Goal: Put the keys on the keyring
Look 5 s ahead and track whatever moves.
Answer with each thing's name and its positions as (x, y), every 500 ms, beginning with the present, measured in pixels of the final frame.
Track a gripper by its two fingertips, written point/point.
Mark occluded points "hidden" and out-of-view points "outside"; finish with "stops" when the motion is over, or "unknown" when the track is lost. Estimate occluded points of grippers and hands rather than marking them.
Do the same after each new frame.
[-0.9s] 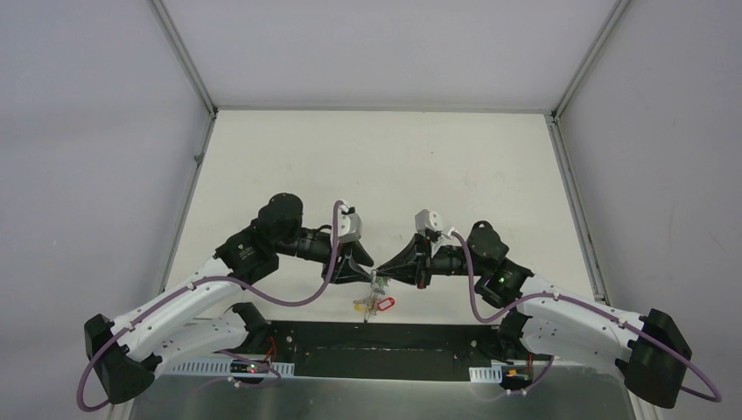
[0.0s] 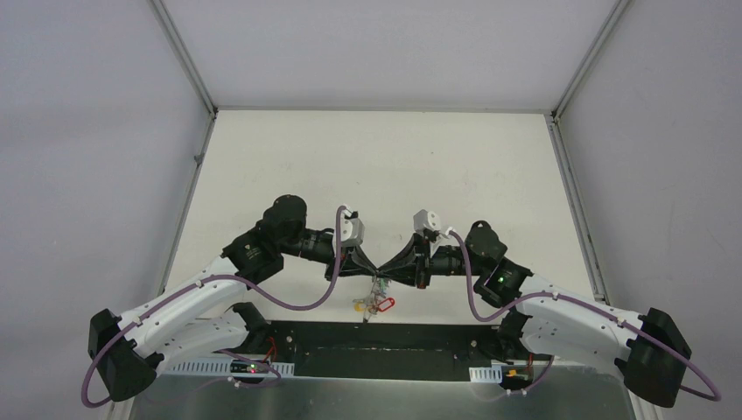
metal keyring plate: (373, 296) (368, 292) (363, 292) (362, 293) (362, 294) (363, 293) (361, 293) (358, 294) (355, 294) (365, 297) (371, 294)
robot's left gripper: (378, 271)/(378, 271) (370, 263)/(370, 263) (369, 270)/(369, 270) (368, 269)/(368, 269) (367, 265)/(367, 271) (352, 269)/(353, 280) (362, 266)/(362, 271) (364, 274)/(364, 275) (365, 277)/(365, 277) (367, 283)/(367, 283) (373, 287)/(373, 287)
robot's right gripper: (376, 273)/(376, 271) (376, 271)/(379, 254) (368, 270)/(369, 262) stops

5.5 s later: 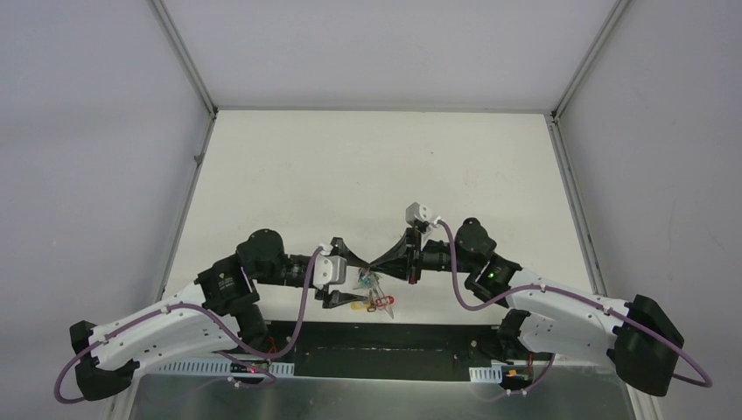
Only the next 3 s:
metal keyring plate: (378, 291) (381, 282) (384, 276) stops
key with red-and-white tag: (383, 302) (385, 307) (376, 319) (366, 313) stops
key with green tag: (372, 280) (381, 262) (409, 258) (399, 241) stops
key with blue tag: (364, 282) (371, 272) (376, 277) (399, 282) stops
key with solid red tag: hidden hidden (408, 267) (420, 273) stops
robot's left gripper: (371, 267)/(369, 296) (371, 246)/(377, 287) (365, 245)/(377, 281) (361, 245)/(380, 273) (332, 230)/(356, 244) (286, 209)/(316, 218) (274, 201)/(304, 210)
robot's right gripper: (370, 265)/(370, 265) (381, 246)/(381, 246) (402, 240)/(402, 240) (412, 240)/(422, 232) (423, 231)/(446, 223) (456, 209)/(487, 208) (474, 205)/(505, 207)

